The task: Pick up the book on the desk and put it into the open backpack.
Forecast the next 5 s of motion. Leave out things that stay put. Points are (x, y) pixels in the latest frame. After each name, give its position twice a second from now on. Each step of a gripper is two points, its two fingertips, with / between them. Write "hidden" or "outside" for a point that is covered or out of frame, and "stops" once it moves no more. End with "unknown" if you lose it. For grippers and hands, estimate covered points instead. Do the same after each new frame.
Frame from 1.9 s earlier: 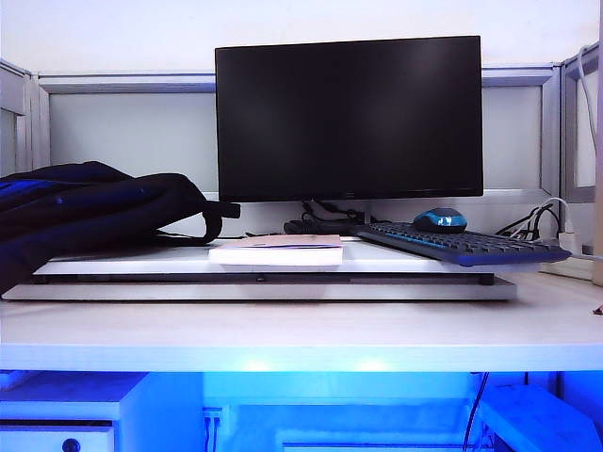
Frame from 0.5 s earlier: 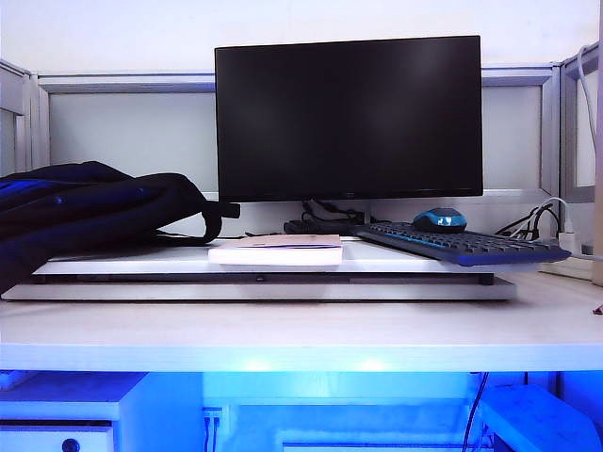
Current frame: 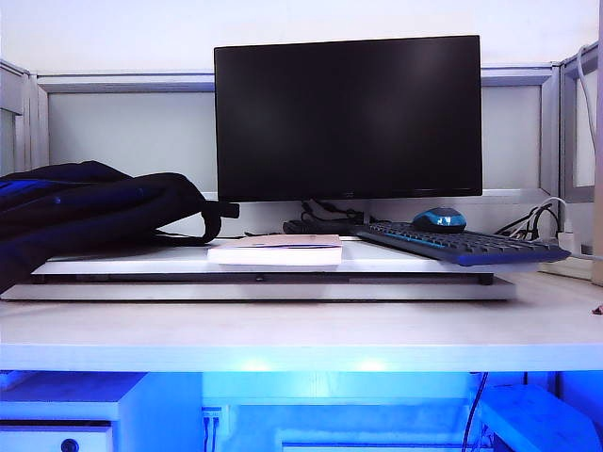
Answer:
robot's left gripper: outside outside outside (23, 73)/outside outside/(1, 48) outside/(2, 46) outside/(9, 71) outside/(16, 51) outside/(21, 61) outside/(21, 62) (7, 161)/(30, 94)
robot's right gripper: outside outside outside outside (387, 50)/(426, 127) (371, 112)/(377, 194) (338, 142)/(343, 216) (323, 201)/(333, 271) (317, 213)/(326, 280) (297, 234)/(301, 261) (296, 242)/(298, 252)

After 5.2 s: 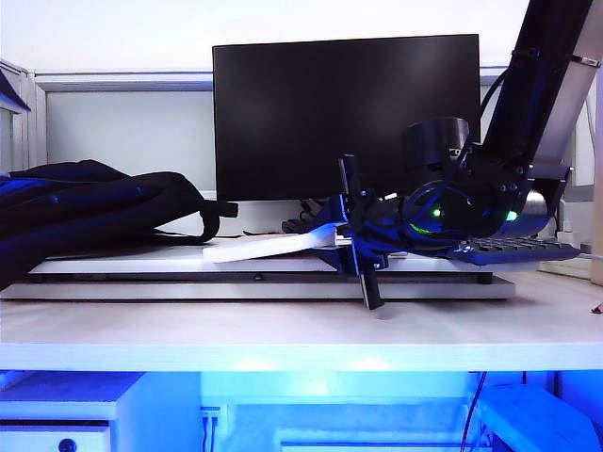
pink-covered book: (270, 246) (268, 222) (259, 142) (229, 121) (181, 145) (148, 156) (136, 183) (142, 220) (144, 236) stops
black backpack: (87, 215) (87, 215) (87, 208) (89, 190) (100, 183) (114, 186) (126, 195) (132, 214) (131, 232) stops
robot's left gripper: (13, 182)/(35, 116) (37, 196)/(57, 138) (51, 157)/(52, 154) (53, 107)/(53, 103) (66, 87)/(66, 83) (151, 63)/(150, 60) (178, 86)/(165, 19) (102, 132)/(104, 67) (79, 55)/outside outside outside
robot's right gripper: (296, 237)/(297, 247) (293, 214)/(294, 224) (292, 99)/(292, 110) (225, 80)/(228, 91) (214, 141)/(217, 150) (162, 121)/(165, 130) (146, 104)/(156, 162) (192, 59)/(204, 125) (296, 44)/(323, 95) outside outside

